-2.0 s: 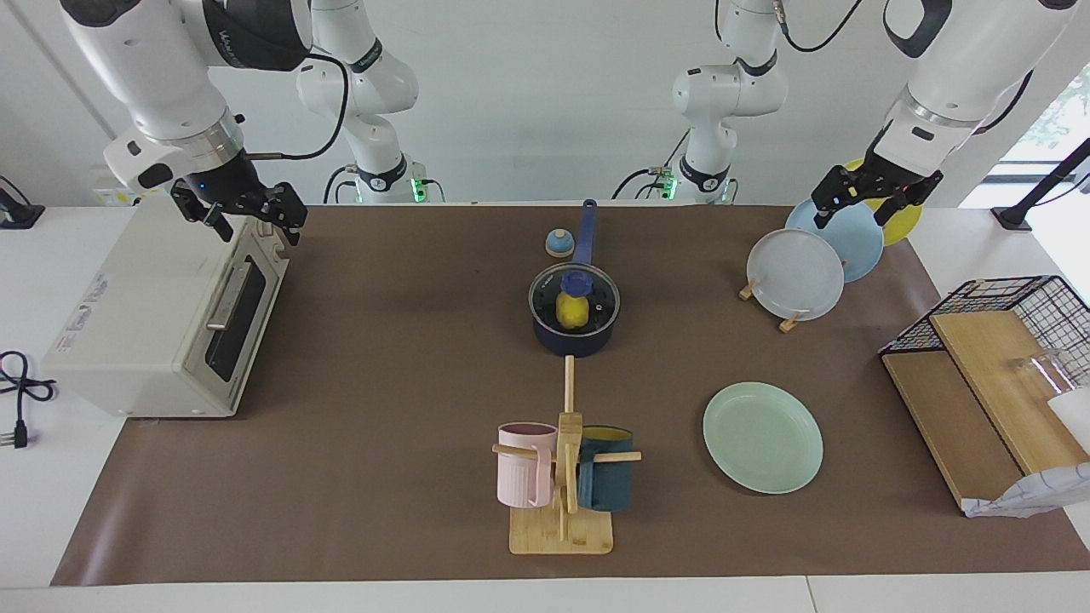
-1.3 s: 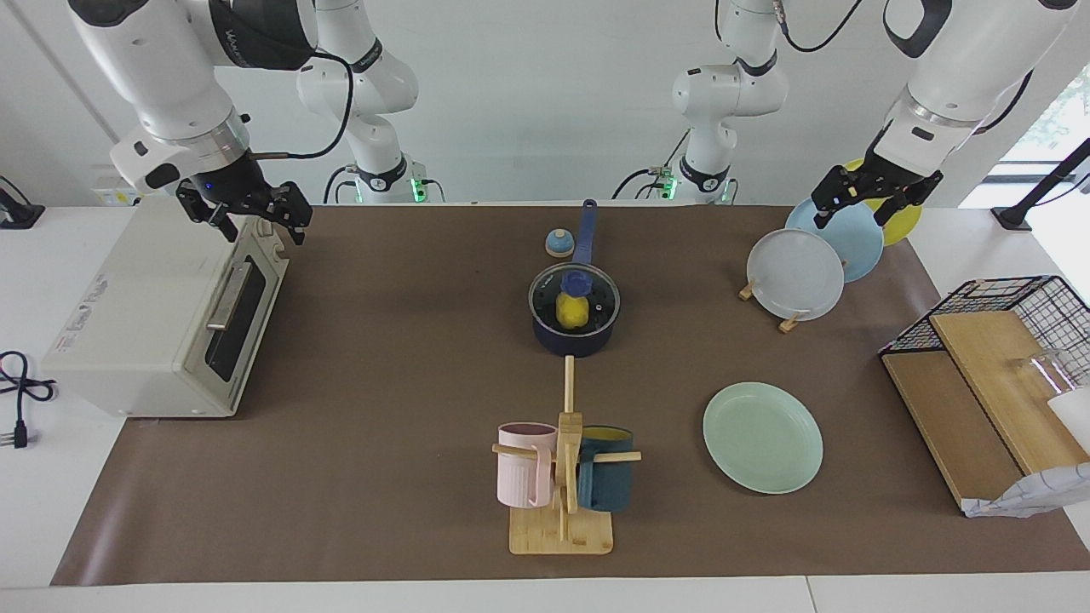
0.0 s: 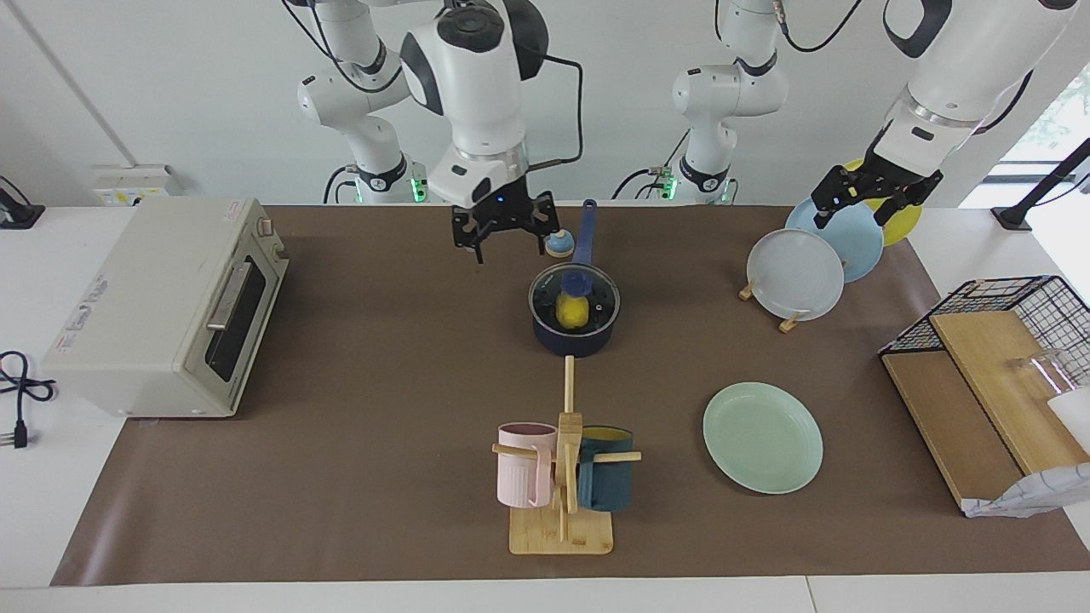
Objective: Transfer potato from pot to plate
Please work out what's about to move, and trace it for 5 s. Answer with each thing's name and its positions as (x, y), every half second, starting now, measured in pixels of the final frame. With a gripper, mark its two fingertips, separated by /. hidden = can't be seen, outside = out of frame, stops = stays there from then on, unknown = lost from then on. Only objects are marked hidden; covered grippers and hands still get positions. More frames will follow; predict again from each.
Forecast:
glass pot lid with blue knob: (574, 296) (574, 296) (574, 296) (574, 296) (574, 296) (562, 302) (543, 312) (496, 332) (410, 360) (363, 370) (346, 368)
robot's left gripper: (823, 224)/(879, 221) (823, 224)/(879, 221) (823, 224)/(879, 221) (823, 224)/(879, 221) (823, 224)/(879, 221) (823, 224)/(879, 221) (823, 224)/(879, 221) (806, 223)/(863, 221) (745, 220)/(801, 218) (597, 262)/(647, 261) (557, 293)/(603, 292)
robot's right gripper: (515, 271)/(569, 263) (545, 282)/(594, 273) (551, 285)/(597, 275) (557, 289)/(601, 278) (557, 297)/(598, 287) (567, 299)/(592, 293) (544, 309)/(569, 303) (458, 342)/(484, 335) (380, 364)/(407, 356) (343, 372)/(369, 363) (335, 369)/(361, 360)

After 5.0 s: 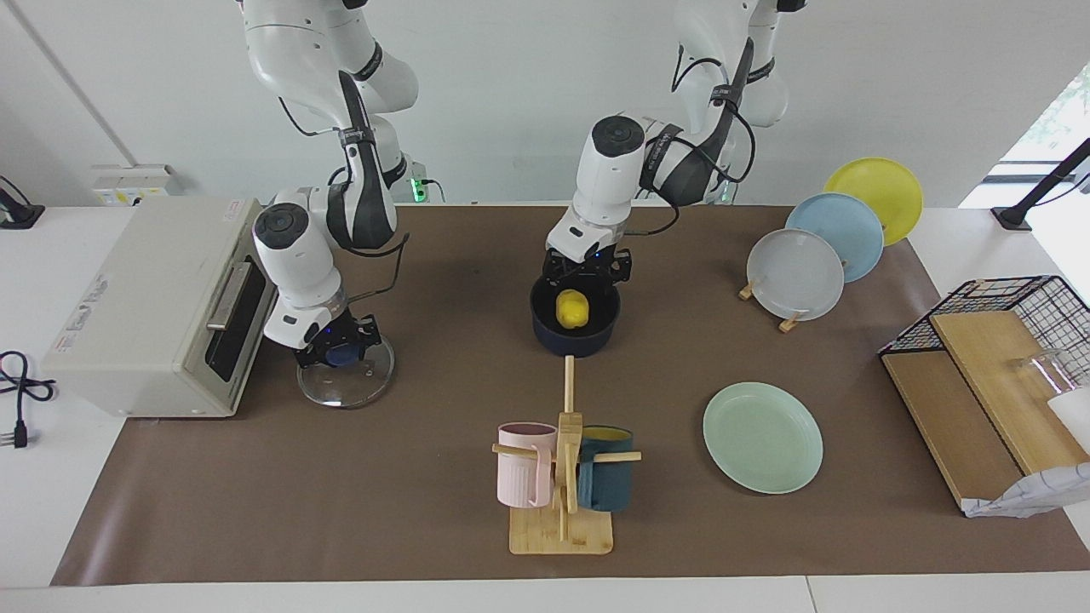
yellow potato: (572, 308) (572, 308) (572, 308) (572, 309) (570, 312) (589, 321) (661, 354) (732, 387) (766, 417) (760, 422) (760, 425)
robot's left gripper: (558, 292)/(604, 292) (554, 301)/(598, 301) (549, 308)/(592, 308) (545, 308)/(586, 307) (554, 311)/(582, 310) (569, 306)/(598, 304) (643, 292)/(676, 289) (762, 362)/(794, 358) (753, 415)/(784, 413) (746, 419)/(776, 417) (747, 415)/(794, 413)
robot's right gripper: (335, 369)/(361, 360) (326, 366)/(375, 350) (296, 303)/(354, 293) (270, 239)/(331, 234) (255, 246)/(316, 243) (244, 249)/(306, 247) (243, 249)/(305, 247) stops

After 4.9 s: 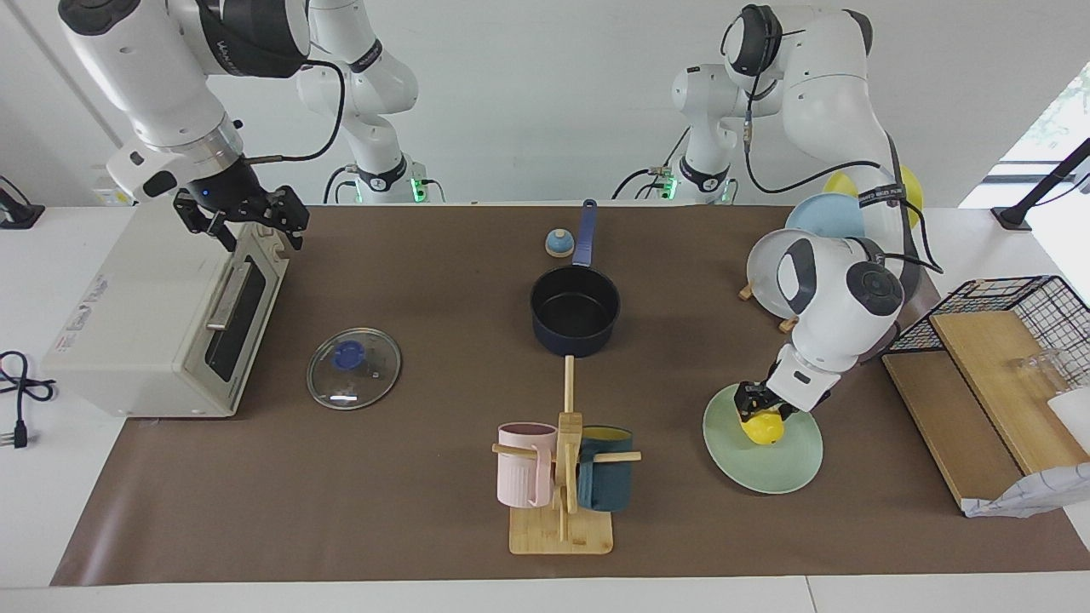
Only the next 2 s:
robot's left gripper: (745, 417)/(787, 415) (784, 367)/(837, 364) (839, 239)/(894, 234) (822, 207)/(874, 204) (830, 228)/(883, 222)

